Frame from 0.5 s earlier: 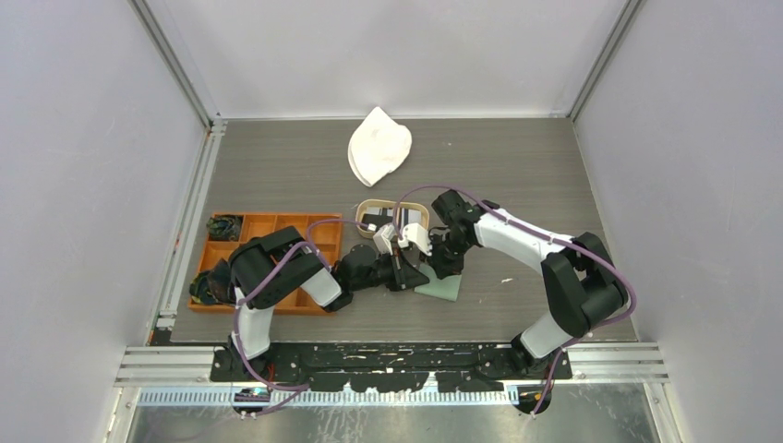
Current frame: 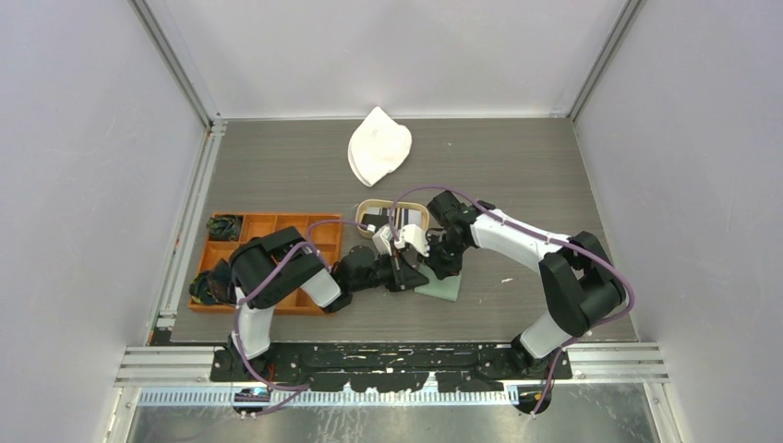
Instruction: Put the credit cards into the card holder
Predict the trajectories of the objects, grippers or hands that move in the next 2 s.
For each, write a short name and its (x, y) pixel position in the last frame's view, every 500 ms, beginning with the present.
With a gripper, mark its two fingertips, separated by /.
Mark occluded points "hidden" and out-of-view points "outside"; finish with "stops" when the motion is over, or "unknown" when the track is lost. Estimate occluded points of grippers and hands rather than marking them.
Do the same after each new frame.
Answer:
robot's left gripper: (428, 280)/(428, 280) (428, 280)/(428, 280) (426, 281)/(426, 281) (407, 263)/(414, 266) (343, 231)/(369, 252)
robot's right gripper: (439, 277)/(439, 277) (439, 278)/(439, 278) (438, 279)/(439, 277) (447, 251)/(461, 225) (469, 189)/(502, 169)

